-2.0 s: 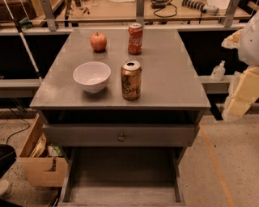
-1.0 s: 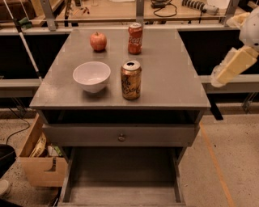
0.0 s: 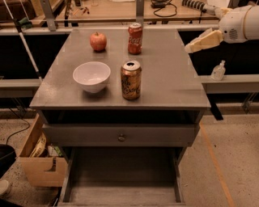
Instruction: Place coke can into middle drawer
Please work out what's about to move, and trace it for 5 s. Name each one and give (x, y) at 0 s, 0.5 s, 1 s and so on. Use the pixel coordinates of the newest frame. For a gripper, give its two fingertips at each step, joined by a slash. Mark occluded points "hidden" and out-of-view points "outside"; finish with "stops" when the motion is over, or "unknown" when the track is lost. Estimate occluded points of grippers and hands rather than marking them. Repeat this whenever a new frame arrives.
red coke can: (135, 39) (135, 39) (135, 39) (135, 39) (135, 39) (135, 39) (136, 38) (134, 38) (138, 32) (144, 23) (149, 15)
robot gripper: (187, 49)/(214, 10) (184, 48)/(211, 10) (169, 45)/(196, 13) (147, 44)/(171, 18) (133, 43)/(154, 24) (127, 40)/(143, 28) (126, 36)/(134, 29) (125, 36)/(133, 29) (129, 30)/(137, 23) (134, 21)/(143, 14) (140, 12)/(148, 5)

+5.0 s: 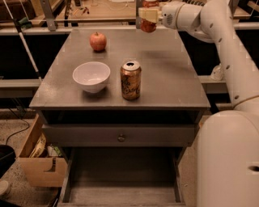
red coke can: (149, 15) (172, 4) (201, 0) (210, 23) (207, 67) (227, 115) (219, 123) (184, 151) (155, 164) (152, 163) (143, 167)
robot gripper: (140, 12)/(148, 5) (162, 2)/(171, 0) (189, 0)/(200, 0) (194, 18)/(208, 13) (190, 67)/(206, 51) (210, 116)/(226, 99) (201, 124)/(219, 106) (170, 156)/(185, 134) (142, 173)/(153, 150) (140, 173)/(150, 149) (132, 176)/(141, 154)

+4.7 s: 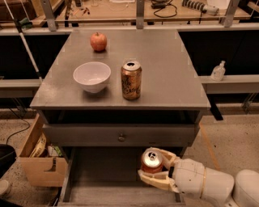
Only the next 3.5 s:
red coke can: (152, 163) (138, 169) (122, 173) (107, 175) (99, 177) (93, 179) (91, 180) (90, 181)
robot gripper: (139, 173)/(150, 149) (128, 178)/(137, 156) (114, 182)/(121, 162) (99, 183)/(106, 164) (91, 185)/(98, 166) (86, 187)/(92, 169) (84, 188)/(90, 169) (83, 189)/(89, 170)

